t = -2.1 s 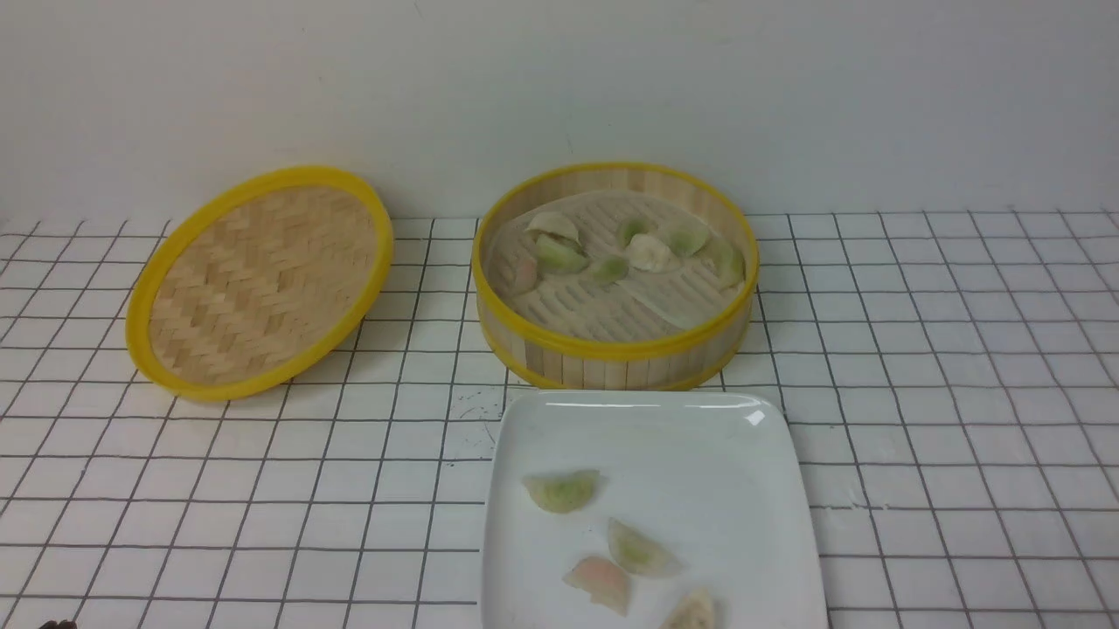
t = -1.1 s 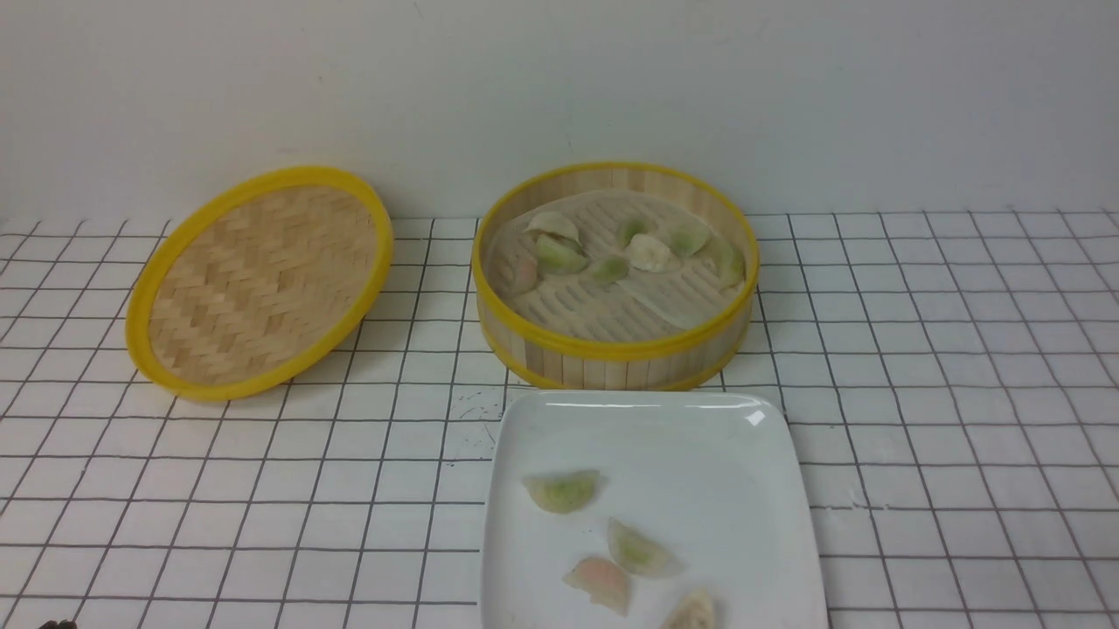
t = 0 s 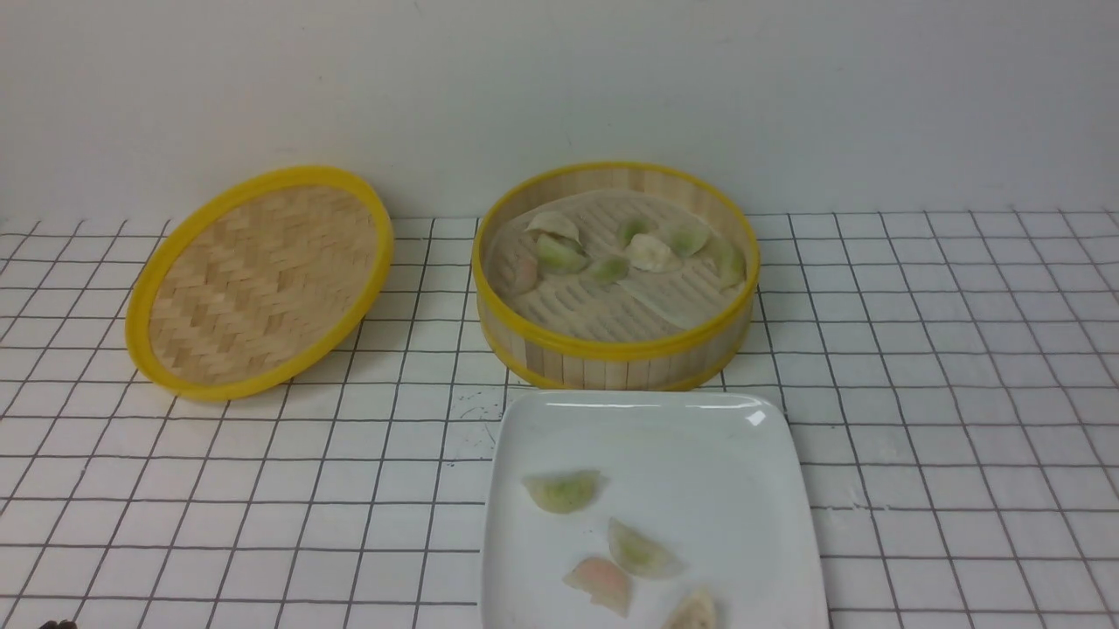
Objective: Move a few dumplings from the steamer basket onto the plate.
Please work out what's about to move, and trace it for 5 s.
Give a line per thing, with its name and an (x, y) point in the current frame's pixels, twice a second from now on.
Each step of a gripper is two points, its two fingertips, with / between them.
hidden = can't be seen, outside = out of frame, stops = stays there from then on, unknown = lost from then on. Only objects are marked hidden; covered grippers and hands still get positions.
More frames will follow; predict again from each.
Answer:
green dumpling: (689, 239) (689, 239) (689, 239) (689, 240) (690, 240) (692, 241) (692, 243) (692, 245) hidden (684, 325) (678, 515)
robot's right gripper: outside outside (952, 313)/(953, 313) (747, 189)/(765, 183) (666, 221)/(700, 205) (673, 235)/(704, 218) (670, 211)/(703, 197) (676, 254)/(704, 241) (655, 166)/(686, 155) (651, 375)/(686, 359) (642, 488)/(683, 470)

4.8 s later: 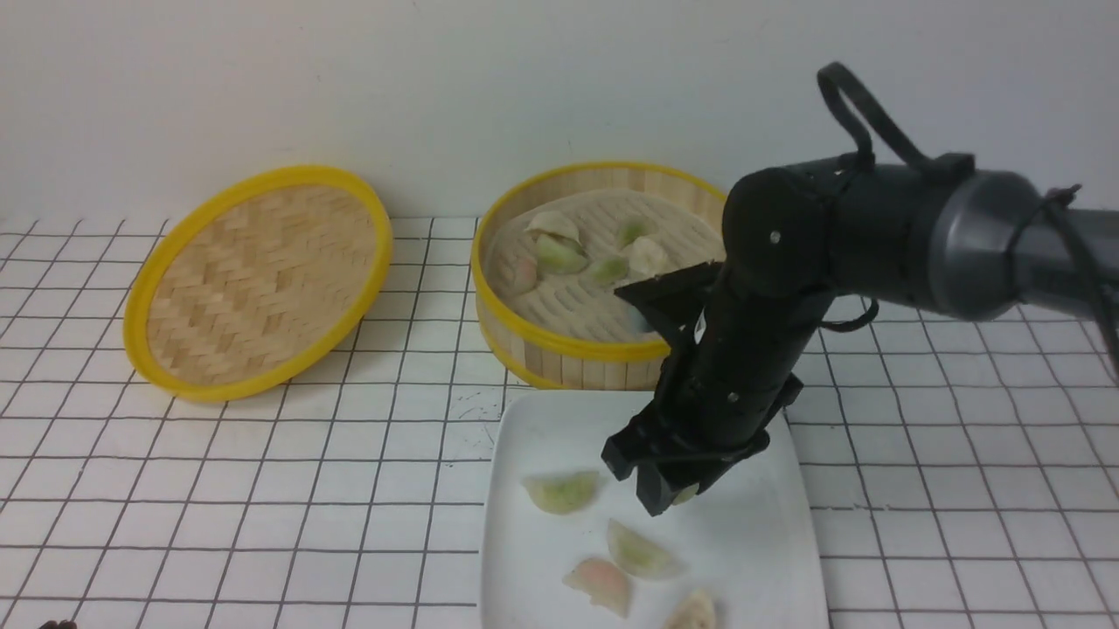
green dumpling: (682, 489) (673, 545) (660, 527) (652, 515) stops
white dumpling: (650, 257) (650, 257) hidden hidden (654, 286) (687, 420) (722, 472) (722, 463) stops
robot's right gripper: (657, 495)/(691, 479) (622, 399)/(688, 368) (646, 251)/(701, 225) (643, 272)/(668, 260) (657, 179)/(679, 173) (707, 496)/(731, 487) (673, 482)/(746, 462) (961, 194)/(962, 194) outside outside outside

